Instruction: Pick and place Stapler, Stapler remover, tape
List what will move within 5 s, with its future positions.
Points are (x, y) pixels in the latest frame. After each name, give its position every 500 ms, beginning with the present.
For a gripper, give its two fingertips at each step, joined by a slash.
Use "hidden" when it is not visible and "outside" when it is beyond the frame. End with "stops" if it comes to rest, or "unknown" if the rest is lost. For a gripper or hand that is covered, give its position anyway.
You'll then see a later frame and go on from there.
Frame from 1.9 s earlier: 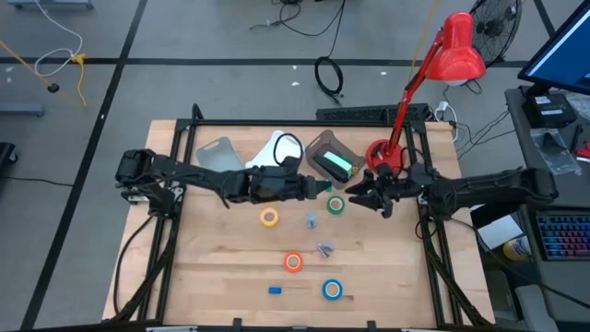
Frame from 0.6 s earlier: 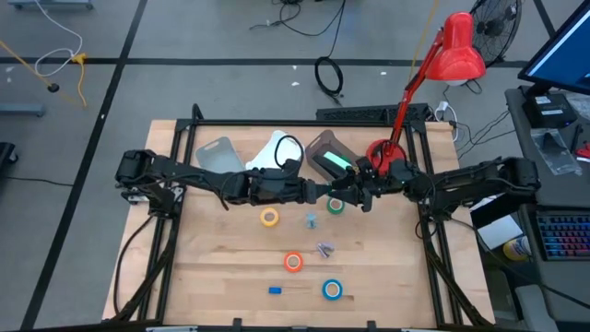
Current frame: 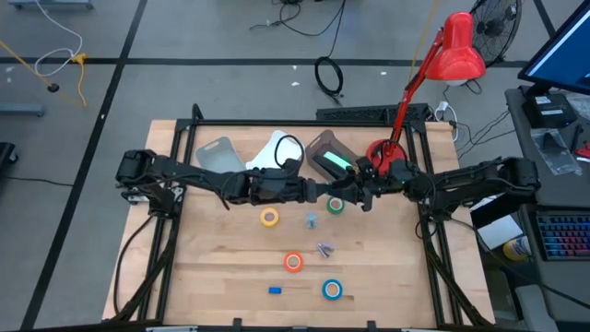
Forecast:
small green stapler: (330, 190) (329, 187) (328, 185) (328, 184) (328, 184) (328, 184) (328, 183) (328, 181) (327, 176) (326, 169) (332, 153)
robot's left gripper: (329, 185)/(332, 185) (329, 182)/(332, 182) (329, 177)/(331, 177) (329, 179)/(332, 179) (329, 180)/(332, 180) (329, 180)/(332, 181) (329, 179)/(332, 180) (327, 173)/(334, 175) (325, 160)/(333, 161) (321, 141)/(328, 141) (319, 155)/(327, 157)
robot's right gripper: (328, 191)/(325, 187) (328, 191)/(326, 187) (328, 191)/(326, 188) (328, 187)/(326, 184) (327, 187)/(326, 185) (327, 186)/(326, 185) (327, 186)/(326, 184) (327, 183)/(326, 182) (327, 181)/(326, 180) (326, 175)/(326, 174) (332, 156)/(333, 155)

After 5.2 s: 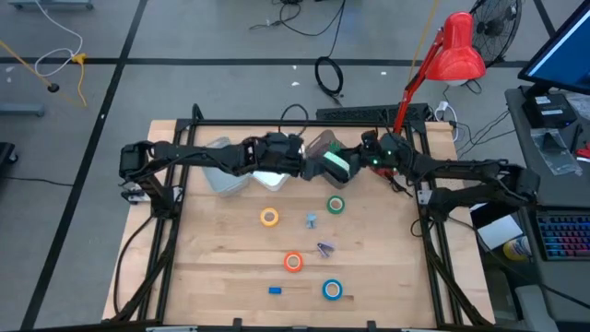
robot's left gripper: (319, 166)/(327, 169) (317, 183)/(326, 188) (313, 185)/(323, 190) (312, 189)/(323, 194) (313, 192)/(323, 197) (312, 199)/(322, 205) (305, 218)/(315, 226) (297, 239)/(307, 249) (279, 271)/(291, 278) (257, 287)/(269, 296) (269, 273)/(270, 291)
robot's right gripper: (336, 152)/(337, 151) (329, 150)/(331, 149) (328, 153)/(330, 151) (329, 154)/(331, 152) (329, 153)/(333, 150) (324, 156)/(327, 153) (340, 179)/(340, 177) (355, 206)/(355, 206) (361, 211)/(361, 211) stops

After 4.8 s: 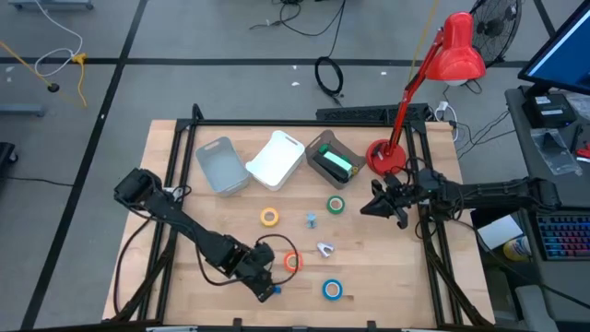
robot's left gripper: (261, 273)/(270, 286) (272, 278)/(271, 297) (273, 292)/(273, 302) (274, 296)/(274, 303) (279, 303)/(279, 311) (277, 303)/(277, 311) (271, 293)/(274, 309) (268, 287)/(269, 308) (273, 283)/(274, 304) (273, 280)/(273, 298) (272, 286)/(273, 302)

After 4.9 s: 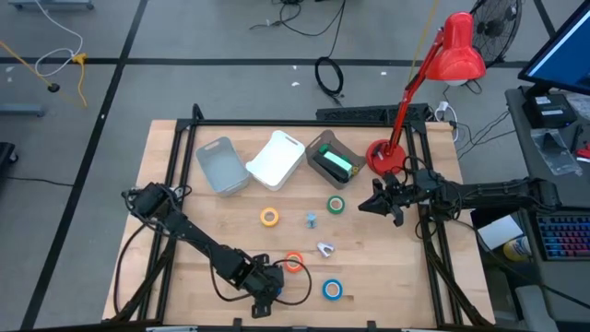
small blue stapler: (275, 290) (275, 290) hidden (307, 239) (311, 229) (319, 212) (326, 195) (327, 192) stops
robot's left gripper: (272, 286)/(272, 302) (270, 287)/(271, 297) (272, 284)/(273, 288) (290, 260)/(292, 264) (319, 210)/(321, 213) (328, 186)/(330, 189) (327, 194)/(329, 197) stops
robot's right gripper: (358, 208)/(358, 208) (358, 208)/(358, 208) (359, 207)/(359, 207) (361, 206)/(361, 205) (359, 210)/(355, 205) (339, 192)/(335, 180) (330, 193)/(325, 180) (326, 195)/(321, 183) (326, 194)/(322, 183) stops

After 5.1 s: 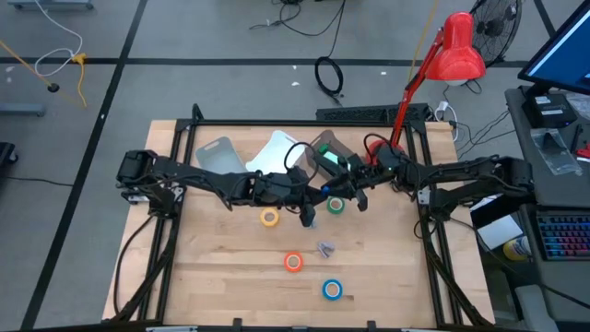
small blue stapler: (326, 190) (326, 189) (326, 182) (327, 164) (327, 152) (323, 148) (323, 150) stops
robot's left gripper: (325, 193)/(327, 196) (325, 194)/(328, 199) (323, 195)/(328, 205) (303, 203)/(309, 213) (298, 194)/(304, 204) (291, 191)/(297, 199) (269, 183)/(272, 192) (255, 180)/(258, 188) (254, 184)/(257, 192) (255, 192)/(256, 201) (255, 192)/(257, 201)
robot's right gripper: (322, 191)/(321, 188) (322, 191)/(321, 188) (323, 184)/(322, 181) (324, 167)/(324, 164) (324, 154)/(326, 151) (319, 146)/(321, 144) (322, 145)/(324, 142) (321, 148)/(323, 145) (319, 149)/(324, 143) (321, 156)/(322, 151) (337, 211)/(334, 206)

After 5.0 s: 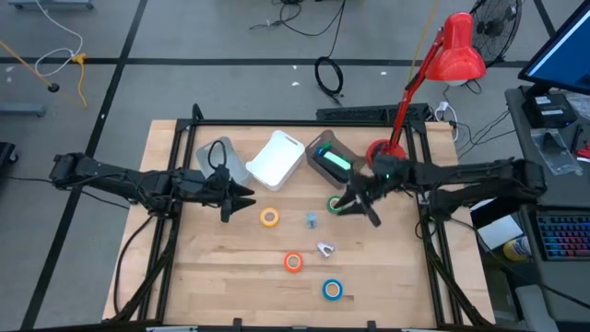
lavender staple remover: (325, 249) (325, 249) (325, 249) (325, 249) (324, 248) (324, 248) (324, 248) (324, 247) (324, 247) (324, 249) (316, 237)
robot's right gripper: (337, 213)/(334, 208) (332, 222)/(332, 217) (338, 242)/(337, 237) (331, 248)/(330, 239) (331, 247)/(331, 239) (329, 249)/(329, 242) (328, 249)/(328, 241) (327, 245)/(327, 240) (328, 245)/(328, 241) (328, 243)/(328, 243) (324, 238)/(324, 238)

